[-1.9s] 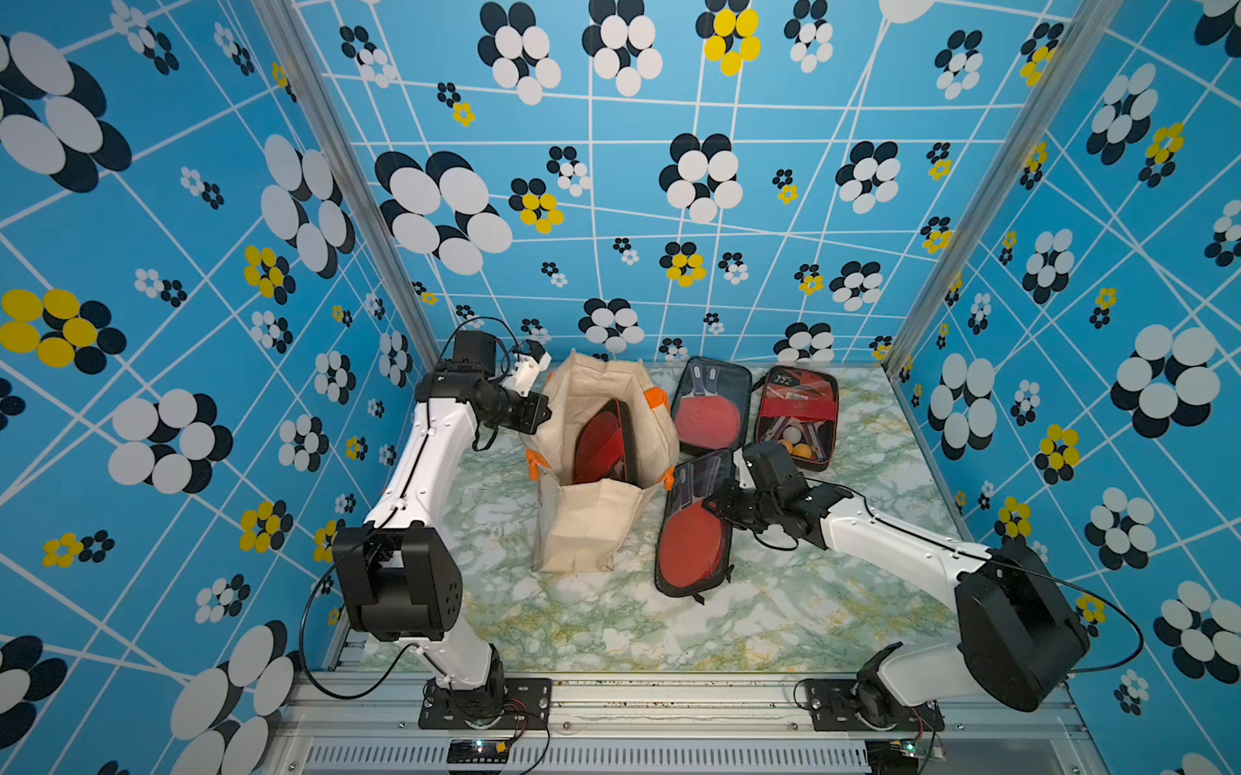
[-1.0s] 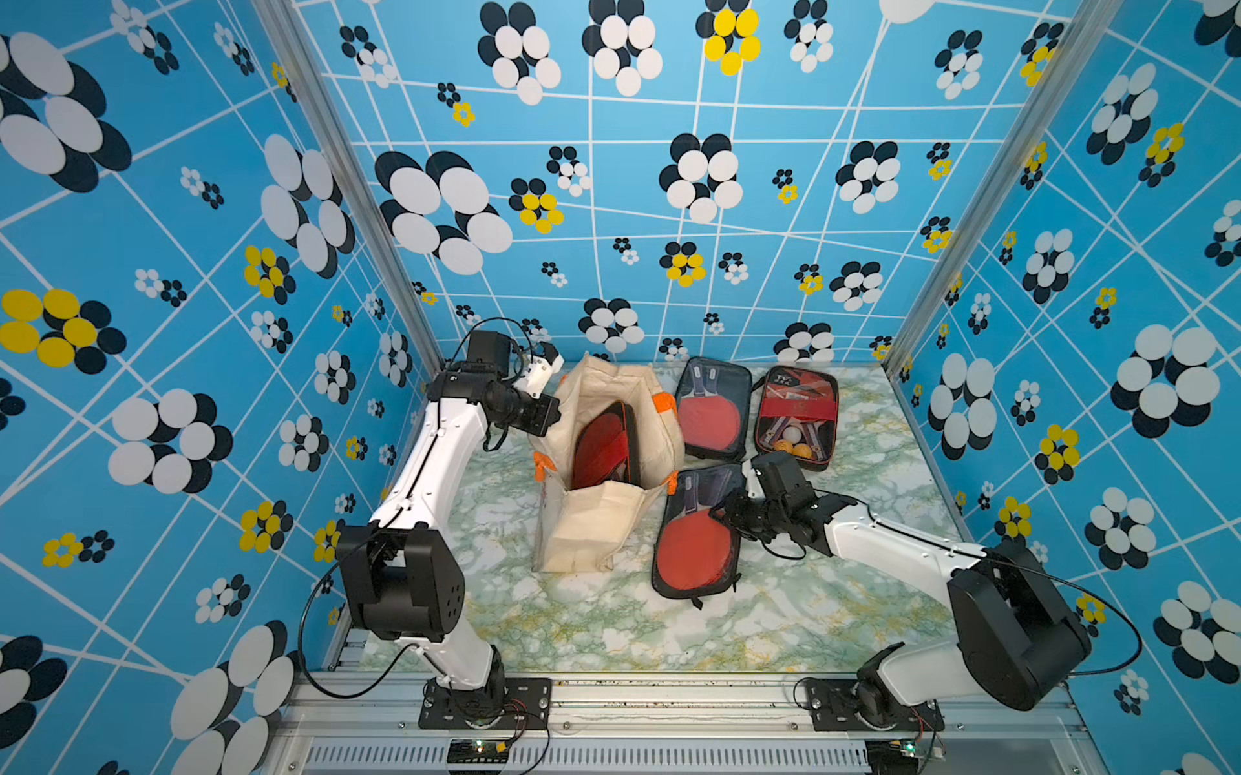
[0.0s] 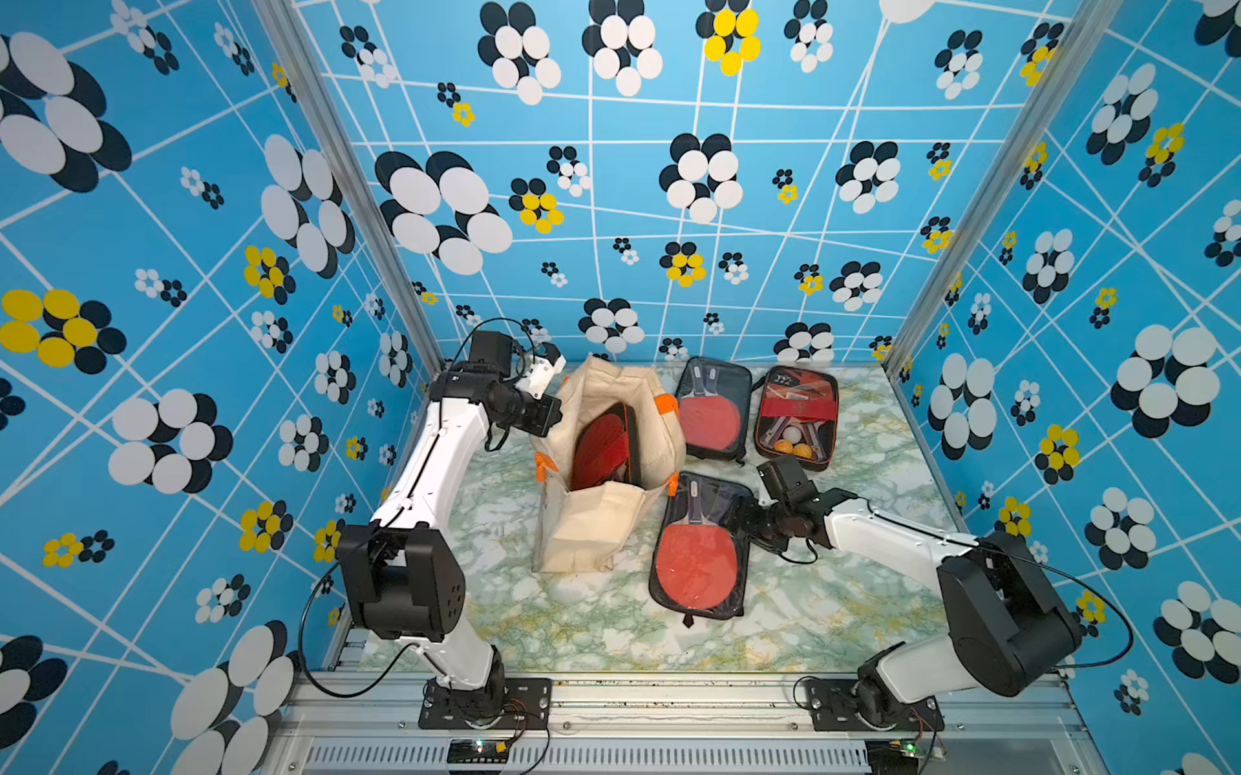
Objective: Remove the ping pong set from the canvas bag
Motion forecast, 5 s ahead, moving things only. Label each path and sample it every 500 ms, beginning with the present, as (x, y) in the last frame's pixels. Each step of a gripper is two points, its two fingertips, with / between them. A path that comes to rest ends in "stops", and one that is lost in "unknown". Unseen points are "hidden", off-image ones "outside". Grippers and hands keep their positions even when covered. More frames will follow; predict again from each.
right gripper: (733, 510)/(735, 531) (725, 463)/(726, 486) (717, 427)/(717, 449) (692, 410)/(693, 431) (656, 400)/(658, 419) (639, 401)/(641, 421) (633, 409)/(635, 432) (626, 420)/(628, 444) (618, 434)/(622, 456) (612, 446)/(618, 464) (611, 454)/(617, 464)

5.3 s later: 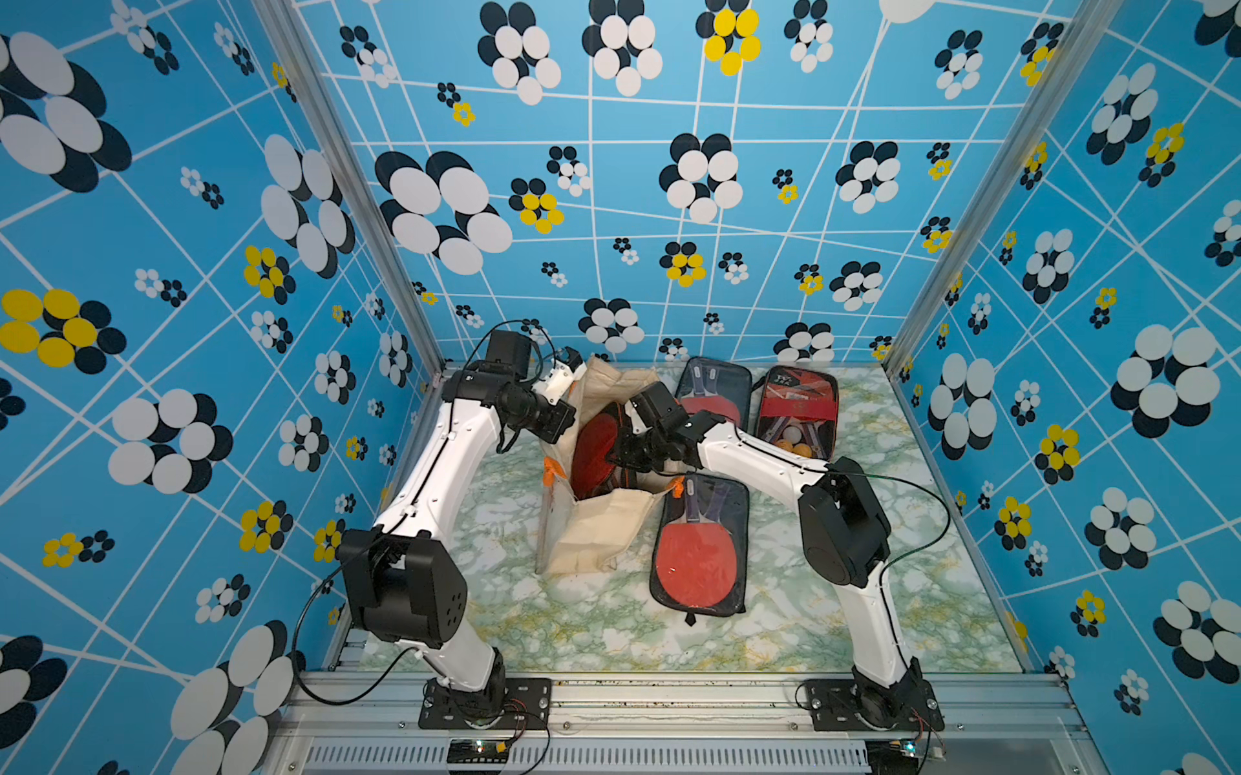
red ping pong set with balls: (609, 461) (615, 457) (619, 450) (623, 441) (628, 426) (634, 407) (652, 378) (686, 370) (723, 381) (761, 422) (783, 464)
left gripper: (576, 417)/(574, 422) (576, 417)/(574, 422) (576, 417)/(574, 422) (576, 417)/(574, 422) (576, 417)/(574, 422) (574, 417)/(572, 422) (574, 417)/(572, 422) (573, 417)/(571, 422) (565, 415)/(563, 421) (550, 410)/(548, 416) (547, 409)/(545, 415)
right gripper: (613, 451)/(617, 459) (619, 448)/(622, 455) (621, 439)/(625, 447) (625, 428)/(629, 436) (628, 411)/(632, 418) (634, 391)/(638, 399) (654, 366)/(657, 374) (688, 360)/(691, 368) (725, 371)/(729, 379) (762, 406)/(766, 413) (782, 445)/(786, 453)

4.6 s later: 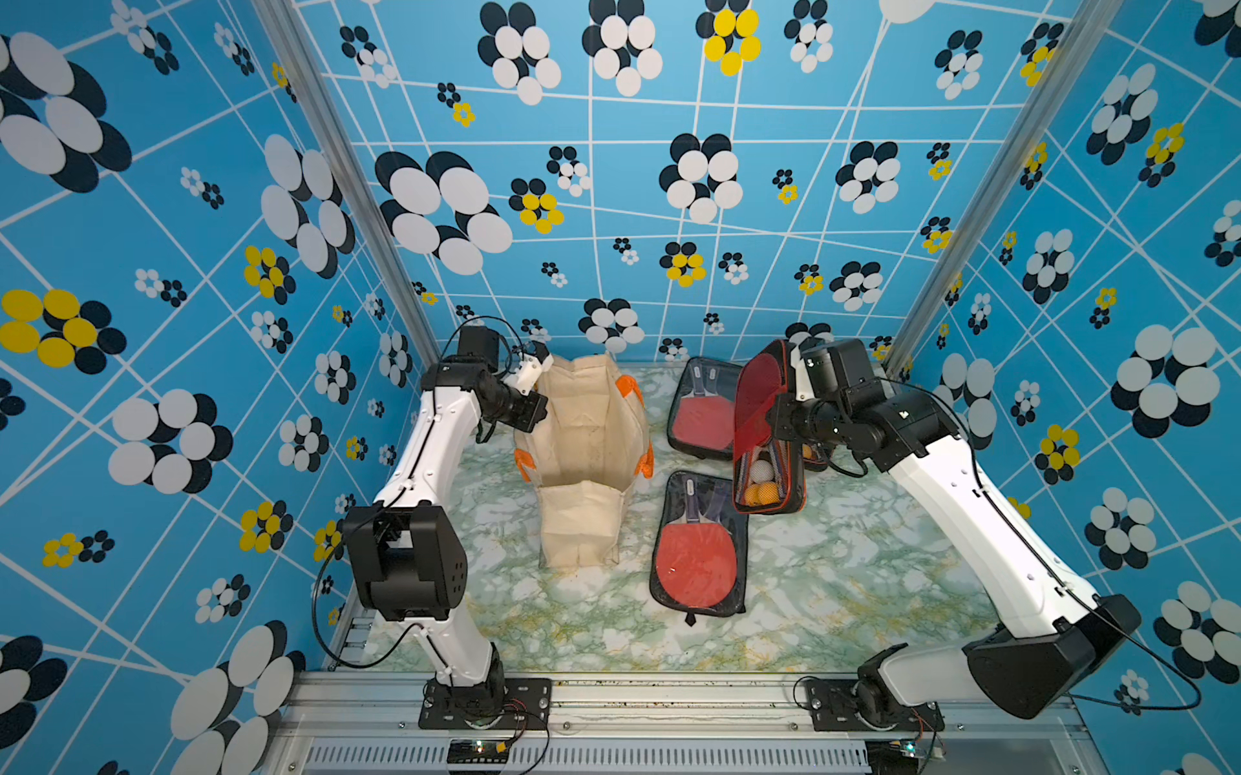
beige canvas bag with orange handles: (584, 457) (584, 457) (582, 457) (582, 457) (580, 457) (580, 457) (580, 455) (578, 448) (609, 415) (626, 405) (619, 405)
red ping pong set with balls: (768, 430) (787, 473) (797, 510) (793, 534) stops
left gripper: (547, 409)/(545, 415) (547, 409)/(545, 415) (556, 404)/(555, 410) (560, 401)/(558, 407) (556, 396)/(554, 402) (545, 394)/(543, 400) (537, 399)/(535, 405) (545, 393)/(543, 399) (586, 364)/(584, 370) (606, 356)/(604, 362) (576, 350)/(574, 355)
right gripper: (770, 413)/(774, 420) (785, 453)/(789, 461) (795, 486)/(799, 493) (794, 506)/(798, 513) (804, 503)/(808, 511) (810, 500)/(814, 508) (807, 500)/(811, 508) (805, 502)/(809, 510) (803, 502)/(807, 510) (801, 501)/(805, 510) (807, 492)/(810, 508)

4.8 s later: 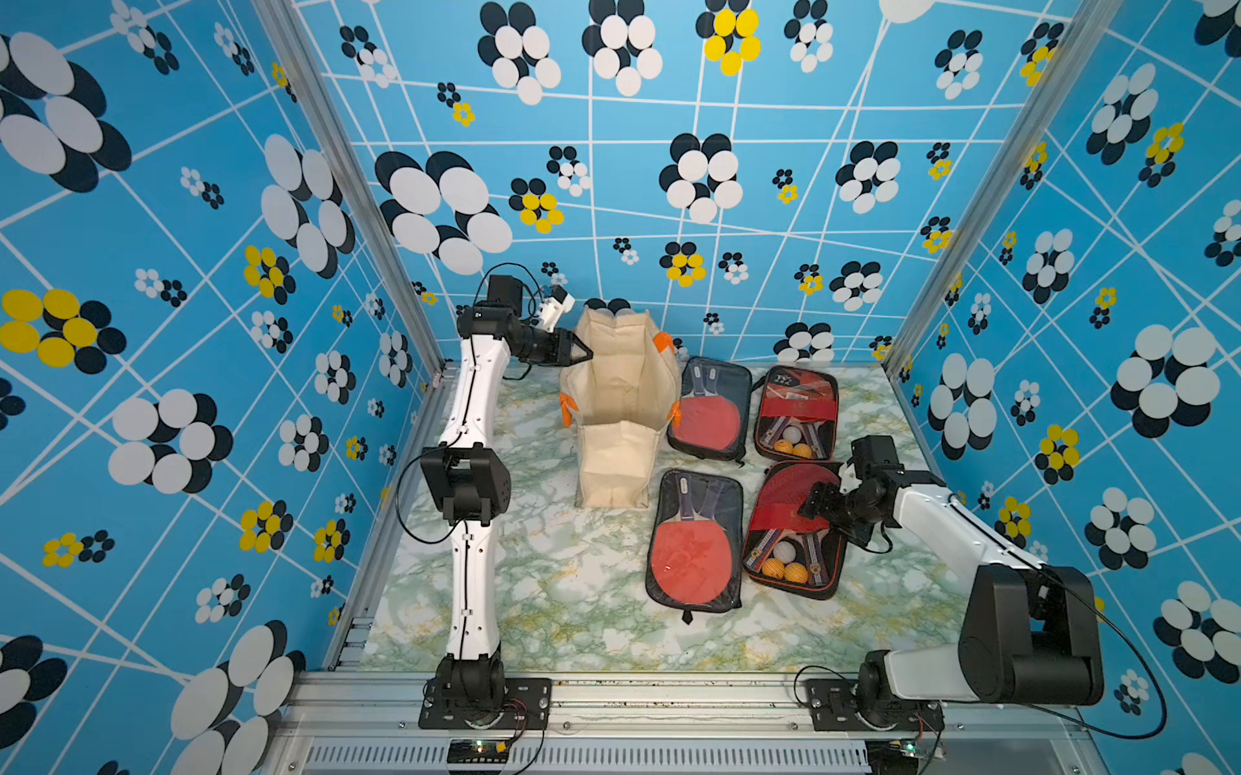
left gripper: (593, 351)/(591, 356) (549, 348)/(548, 354) (520, 380)/(520, 386) (524, 417)/(522, 422) (542, 435)/(539, 451) (550, 453)/(547, 476) (551, 471)/(549, 501) stops
right gripper: (803, 498)/(807, 512) (814, 484)/(815, 504) (826, 465)/(826, 490) (834, 448)/(832, 473) (834, 434)/(830, 463) (832, 423)/(827, 452) (827, 418)/(822, 449) (820, 439)/(816, 473) (817, 453)/(813, 489) (815, 465)/(811, 500) (813, 469)/(809, 503)

